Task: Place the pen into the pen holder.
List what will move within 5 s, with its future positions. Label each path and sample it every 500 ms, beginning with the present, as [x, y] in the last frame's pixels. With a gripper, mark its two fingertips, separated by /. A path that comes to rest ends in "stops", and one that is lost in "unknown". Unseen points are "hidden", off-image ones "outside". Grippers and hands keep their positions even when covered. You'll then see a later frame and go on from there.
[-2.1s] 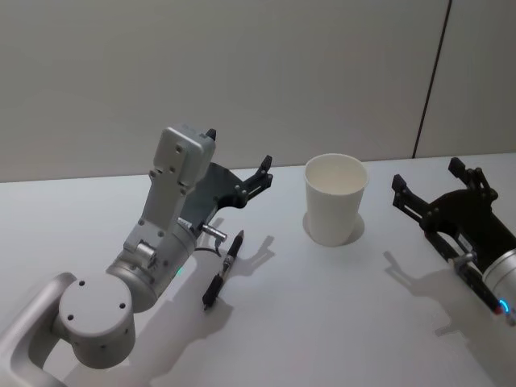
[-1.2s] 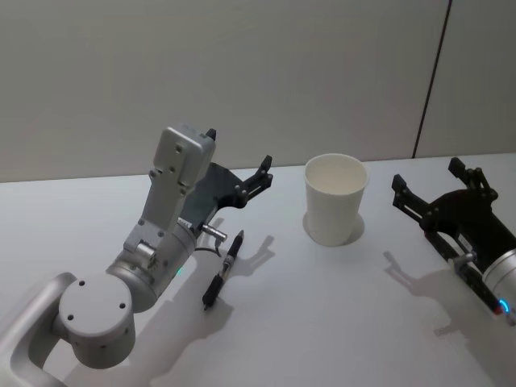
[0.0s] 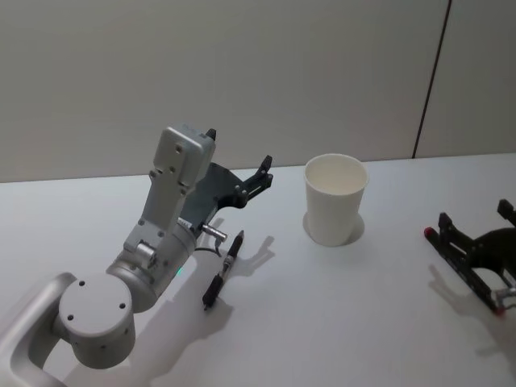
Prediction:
robot's right gripper: [442, 217]/[499, 203] [455, 241]/[513, 230] [454, 250]/[512, 241] [445, 255]/[501, 245] [433, 259]/[487, 248] [423, 261]/[475, 249] [424, 261]/[461, 253] [429, 259]/[459, 253] [439, 257]/[465, 254] [445, 257]/[465, 255] [442, 254]/[457, 252]

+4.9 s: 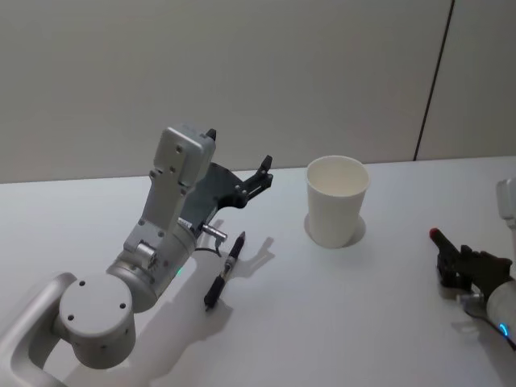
black marker with red ends: [464, 270] [458, 261] [451, 252] [448, 214] [446, 160] [431, 99] [400, 75] [370, 78] [345, 93] [326, 107] [321, 144]
robot's right gripper: [444, 255]/[460, 253] [438, 250]/[449, 248] [433, 233]/[444, 231] [433, 199]/[444, 196] [433, 146]/[444, 142] [419, 86]/[431, 82] [380, 53]/[392, 48] [355, 66]/[366, 60] [327, 80]/[338, 74] [309, 96]/[319, 89] [298, 105]/[315, 94]

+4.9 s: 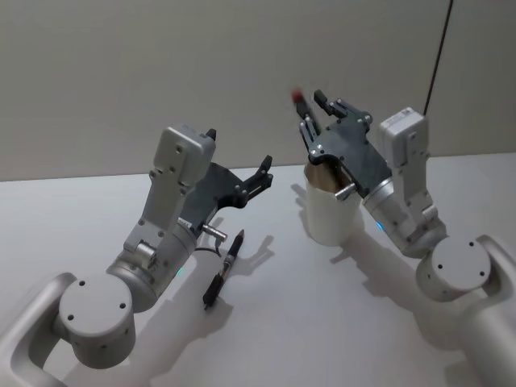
black marker with red ends: [319, 136] [327, 173] [323, 175] [320, 177] [329, 177] [323, 182] stops
robot's left gripper: [214, 136]/[266, 162] [214, 136]/[266, 162] [214, 136]/[266, 162] [214, 136]/[266, 162] [214, 136]/[266, 162] [214, 136]/[266, 162] [214, 136]/[266, 162] [214, 136]/[266, 162] [213, 140]/[265, 167] [199, 167]/[251, 194] [182, 212]/[234, 237]
robot's right gripper: [301, 103]/[315, 94] [287, 112]/[322, 90] [284, 108]/[334, 77] [313, 93]/[367, 64] [331, 98]/[385, 72] [366, 127]/[420, 106] [390, 162]/[444, 144] [397, 179]/[451, 162] stops

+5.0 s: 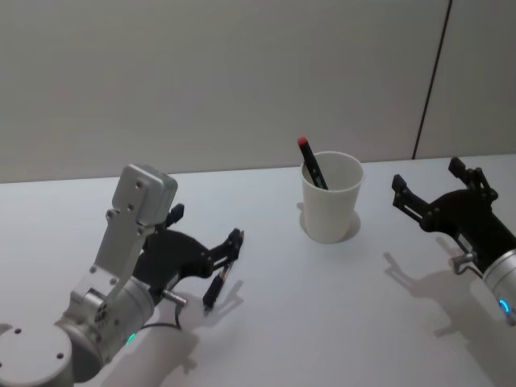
robot's left gripper: [182, 212]/[234, 237] [179, 246]/[231, 268] [188, 259]/[240, 279] [194, 264]/[245, 283] [194, 268]/[245, 288] [193, 274]/[245, 292] [193, 279]/[244, 296] [194, 281]/[245, 297] [197, 282]/[242, 297] [199, 282]/[240, 295] [199, 282]/[236, 293]

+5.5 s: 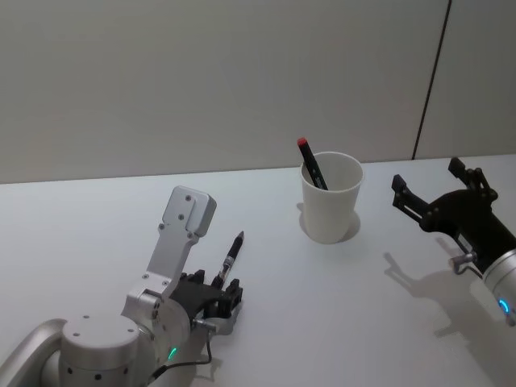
black ballpoint pen: [223, 271] [224, 271] [224, 268] [219, 241] [219, 199] [241, 176] [276, 166] [313, 172] [327, 178] [334, 181] [335, 182]
robot's left gripper: [202, 282]/[232, 291] [210, 284]/[224, 289] [212, 284]/[221, 287] [207, 258]/[216, 260] [203, 218]/[212, 220] [222, 191]/[231, 194] [257, 189]/[266, 193] [292, 201]/[300, 206] [304, 207]/[311, 213] [307, 208]/[315, 215] [308, 209]/[316, 215]
robot's right gripper: [397, 179]/[451, 162] [397, 179]/[451, 162] [397, 179]/[451, 162] [397, 179]/[451, 162] [397, 179]/[451, 162] [397, 179]/[451, 162] [397, 179]/[451, 162] [397, 179]/[451, 162] [390, 179]/[443, 162] [384, 183]/[430, 168] [382, 187]/[414, 179]

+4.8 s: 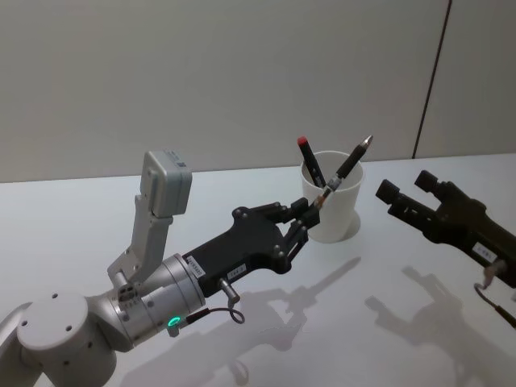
robot's right gripper: [383, 186]/[421, 175] [379, 182]/[400, 183] [378, 166]/[394, 180] [369, 156]/[385, 174] [363, 155]/[381, 174] [355, 155]/[376, 173] [340, 153]/[363, 169] [334, 154]/[353, 167] [338, 159]/[346, 164] stops

